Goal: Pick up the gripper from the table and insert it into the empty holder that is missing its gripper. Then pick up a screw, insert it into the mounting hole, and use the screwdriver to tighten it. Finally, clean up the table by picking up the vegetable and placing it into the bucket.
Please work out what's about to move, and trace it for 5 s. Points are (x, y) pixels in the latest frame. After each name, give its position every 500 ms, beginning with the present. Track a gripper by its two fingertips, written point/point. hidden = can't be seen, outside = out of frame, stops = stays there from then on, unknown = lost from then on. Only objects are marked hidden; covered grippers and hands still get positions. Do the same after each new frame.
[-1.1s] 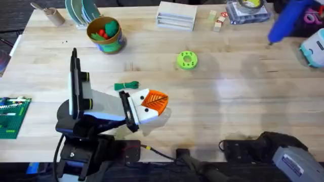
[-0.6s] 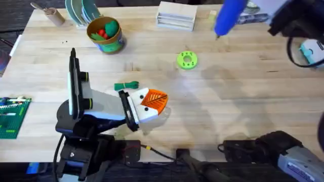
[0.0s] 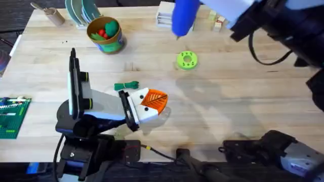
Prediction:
blue electric screwdriver: (187, 3) (149, 17) (126, 39) (125, 45) (124, 51) (123, 53) (124, 54) (127, 45) (130, 29) (163, 36) (196, 42)
right gripper: outside (132, 9)/(151, 0) (113, 49)/(127, 17) (112, 53)/(125, 24) (112, 58)/(124, 32) (111, 60)/(123, 35) (112, 60)/(124, 36) (114, 50)/(127, 25) (115, 33)/(130, 5) (154, 40)/(163, 18) (192, 48)/(197, 32)

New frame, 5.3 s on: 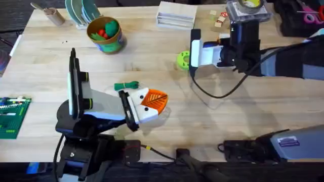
green toy asparagus bundle: (127, 86) (127, 86) (127, 86) (127, 86) (127, 86) (127, 86) (127, 86) (127, 86) (126, 80) (110, 42) (101, 23)
left gripper: (167, 95)/(168, 96) (163, 86)/(172, 106) (161, 82)/(174, 109) (143, 76)/(159, 100) (122, 68)/(140, 88) (110, 66)/(130, 83) (116, 72)/(133, 89) (122, 80)/(133, 93) (124, 77)/(129, 83) (108, 39)/(113, 45) (96, 18)/(106, 26)
right gripper: (215, 52)/(217, 40) (207, 61)/(220, 30) (198, 34)/(224, 17) (194, 29)/(223, 17) (192, 31)/(220, 20) (191, 33)/(218, 23) stops

